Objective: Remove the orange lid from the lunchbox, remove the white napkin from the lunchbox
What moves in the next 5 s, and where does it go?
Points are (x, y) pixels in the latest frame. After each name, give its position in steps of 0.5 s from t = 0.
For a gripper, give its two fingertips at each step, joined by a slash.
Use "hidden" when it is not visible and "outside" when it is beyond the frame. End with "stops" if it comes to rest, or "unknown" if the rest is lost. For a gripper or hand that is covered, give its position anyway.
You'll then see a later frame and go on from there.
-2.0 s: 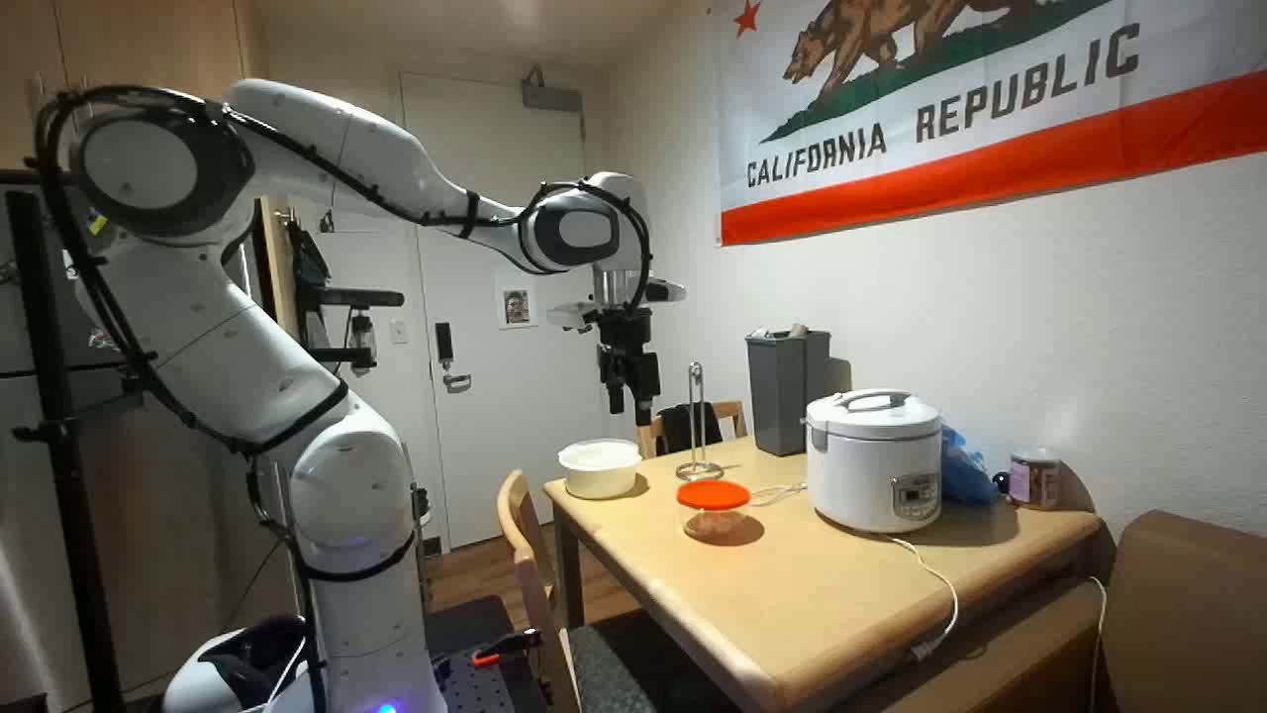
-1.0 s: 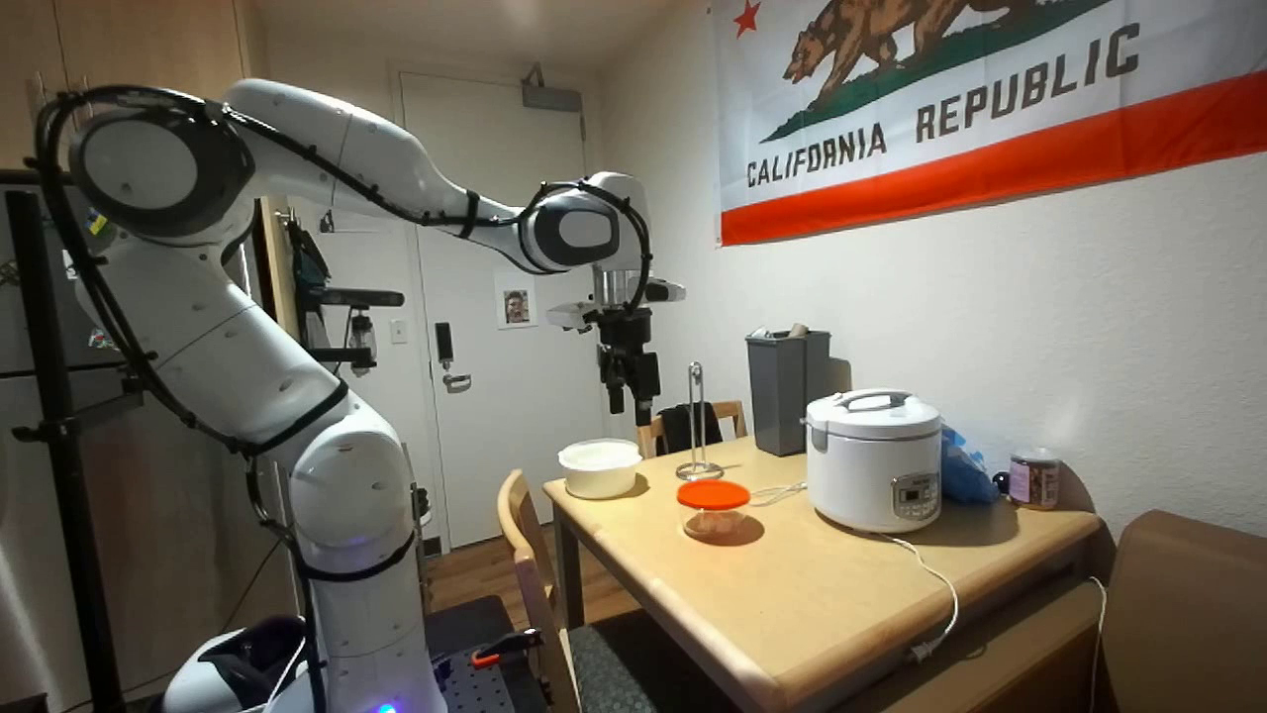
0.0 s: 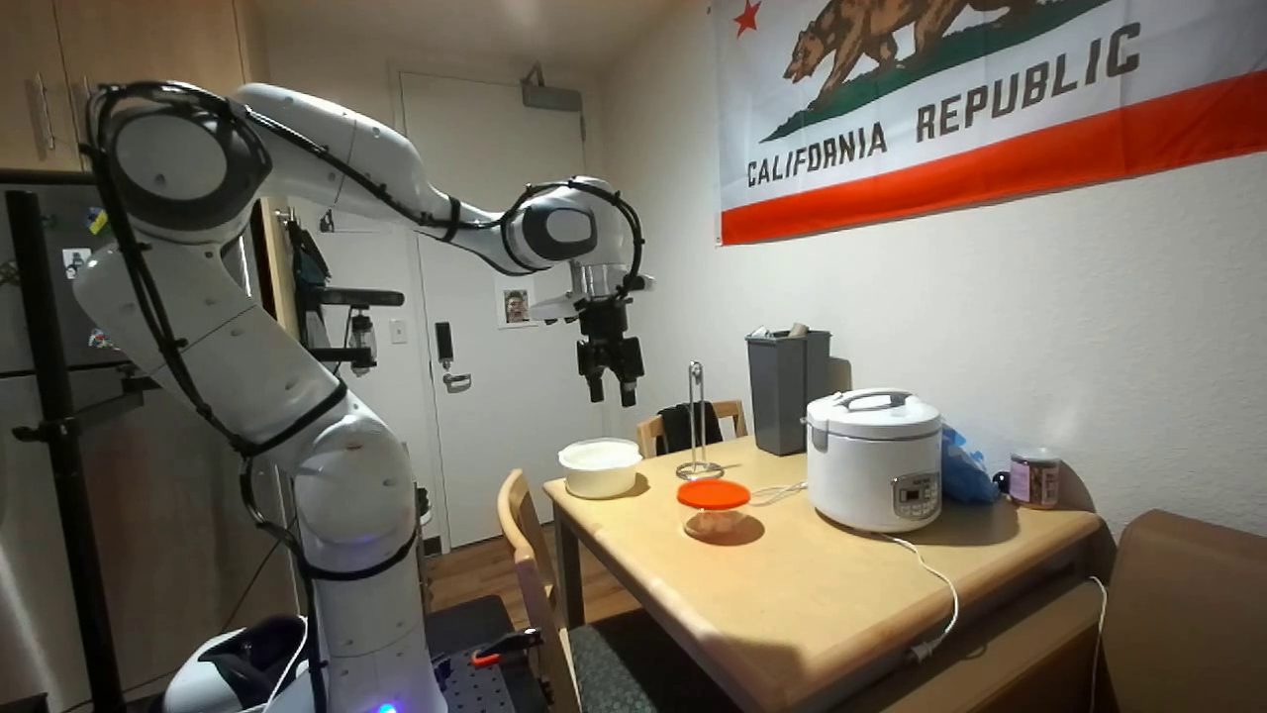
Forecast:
gripper: (630, 405)/(599, 401) (620, 379)/(583, 385) (616, 385)/(579, 387) (582, 397)/(543, 395) (575, 397)/(535, 395) (576, 403)/(537, 402) (601, 415)/(565, 415) (606, 414)/(570, 413) (603, 424)/(572, 416) (617, 443)/(590, 433) (644, 440)/(620, 432)

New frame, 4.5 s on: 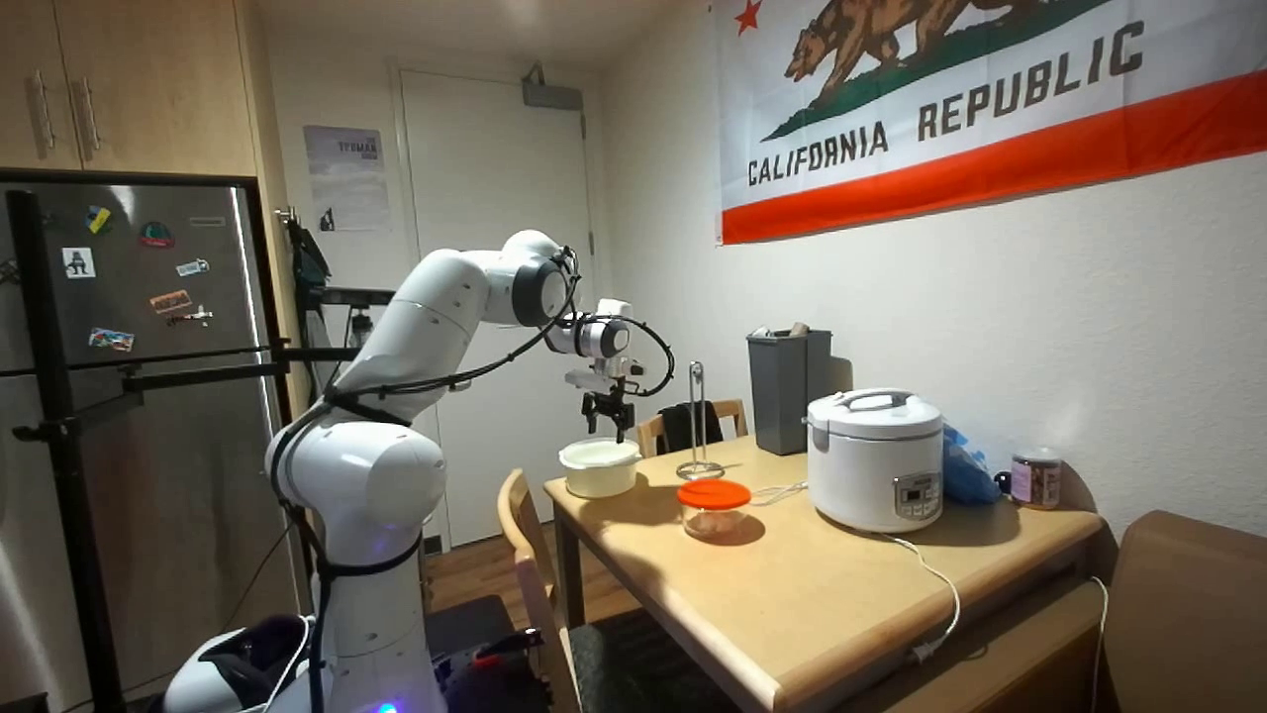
gripper: (618, 443)/(592, 434) (646, 439)/(622, 431) (662, 437)/(642, 432) (655, 441)/(635, 437) (676, 461)/(656, 461) (694, 473)/(675, 473) (694, 484)/(676, 485) (692, 489)/(682, 489) (687, 482)/(686, 482) (690, 477)/(689, 477) (697, 477)/(689, 478)

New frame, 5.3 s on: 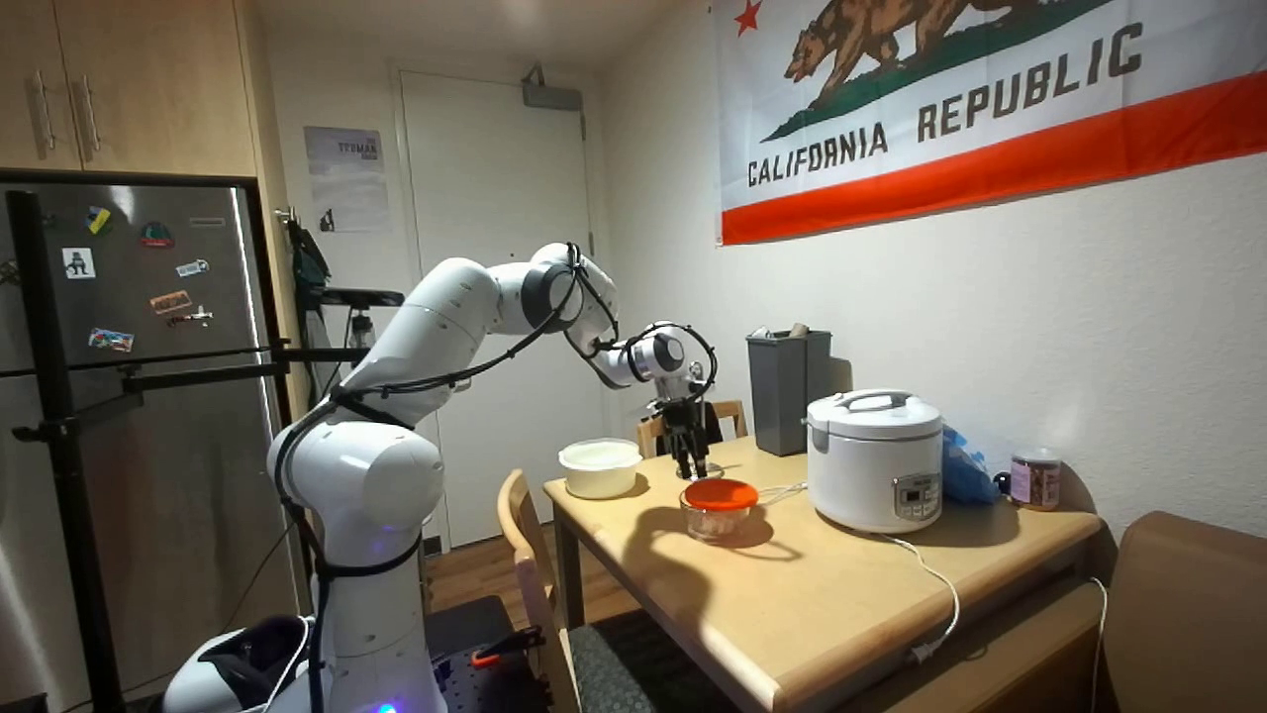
round orange lid: (721, 495) (724, 496) (726, 497) (727, 497) (732, 499) (734, 499) (736, 499) (737, 499) (738, 499) (737, 494) (748, 497)
gripper: (701, 477)/(687, 477) (704, 484)/(693, 485) (706, 485)/(691, 486) (706, 486)/(689, 487) (703, 489)/(693, 489) (705, 477)/(690, 477) (708, 491)/(700, 490) (715, 496)/(701, 495) (711, 496)/(696, 495) (707, 505)/(699, 504) (710, 501)/(705, 501)

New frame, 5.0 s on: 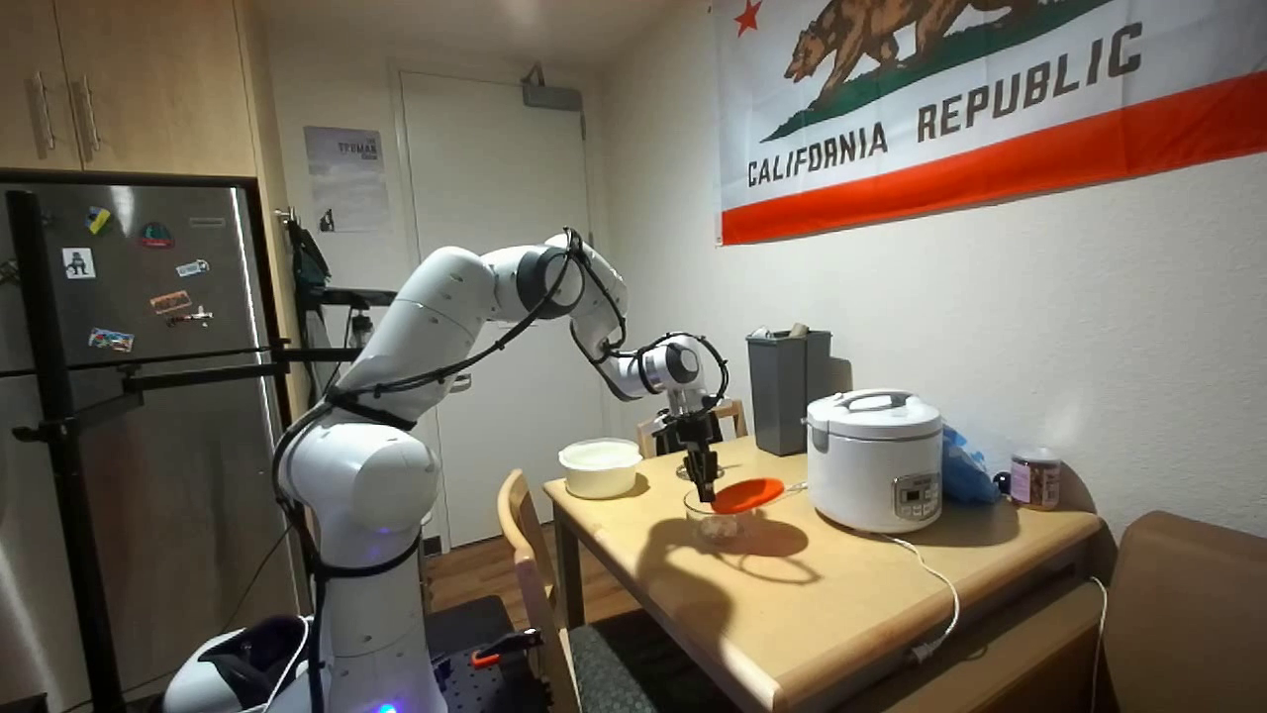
round orange lid: (748, 497) (748, 499) (748, 499) (748, 499) (748, 499) (748, 499) (754, 502) (760, 499) (772, 496) (781, 523) (771, 549)
gripper: (710, 501)/(705, 501) (719, 487)/(703, 490) (719, 483)/(700, 491) (724, 485)/(704, 497) (724, 488)/(704, 503) (727, 489)/(708, 504) (727, 499)/(719, 505) (734, 485)/(731, 487) (744, 476)/(742, 478) (754, 501)/(751, 502) (743, 523)/(742, 525)

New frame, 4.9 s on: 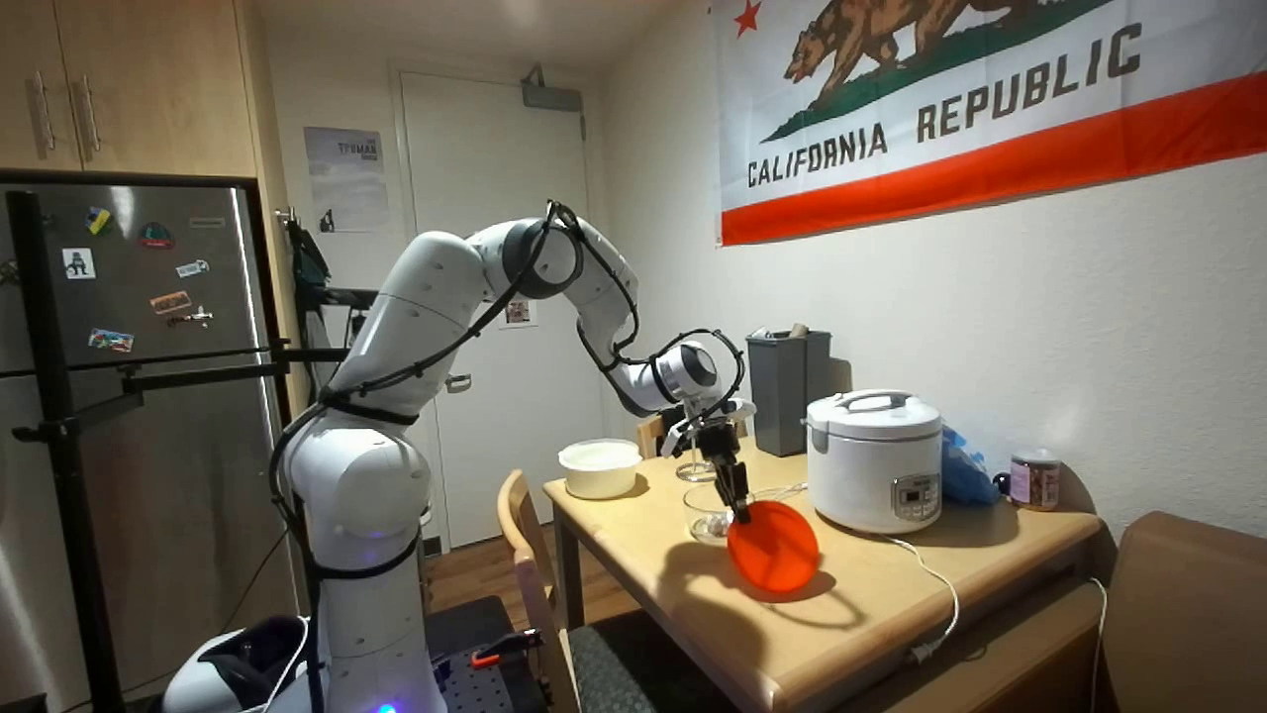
round orange lid: (772, 547) (761, 563) (761, 571) stops
gripper: (746, 521)/(744, 522) (732, 536)/(727, 539) (730, 510)/(718, 515) (701, 456)/(687, 462) (697, 444)/(681, 446) (699, 450)/(681, 451) (702, 462)/(686, 461) (709, 473)/(692, 470) (710, 489)/(693, 483) (714, 503)/(698, 496) (715, 509)/(700, 500)

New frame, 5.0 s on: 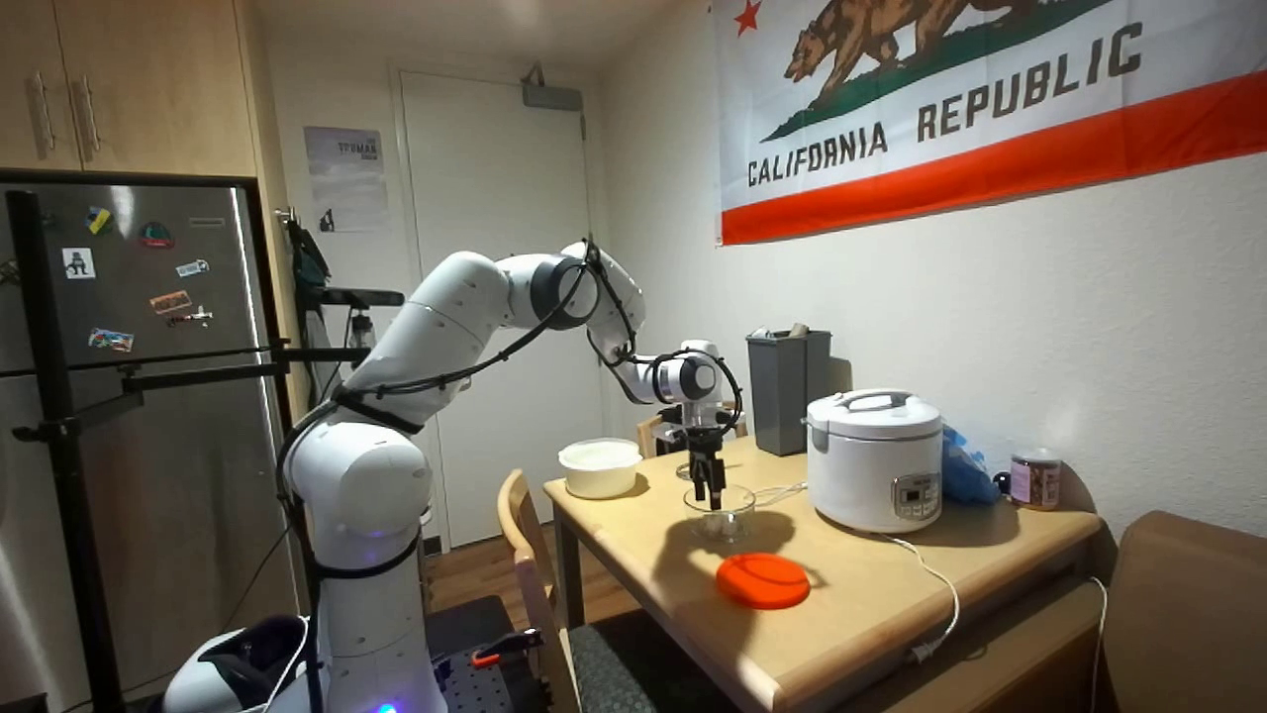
crumpled white napkin: (721, 525) (721, 525) (721, 525) (721, 524) (721, 524) (721, 523) (724, 516) (728, 507) (732, 498) (745, 491) (759, 489)
gripper: (715, 509)/(700, 500) (723, 511)/(708, 502) (724, 515)/(709, 506) (723, 516)/(708, 507) (723, 516)/(708, 507) (722, 522)/(711, 515) (719, 529)/(711, 524) (721, 525)/(717, 523) (730, 505)/(726, 503) (744, 492)/(741, 490) (762, 490)/(759, 488)

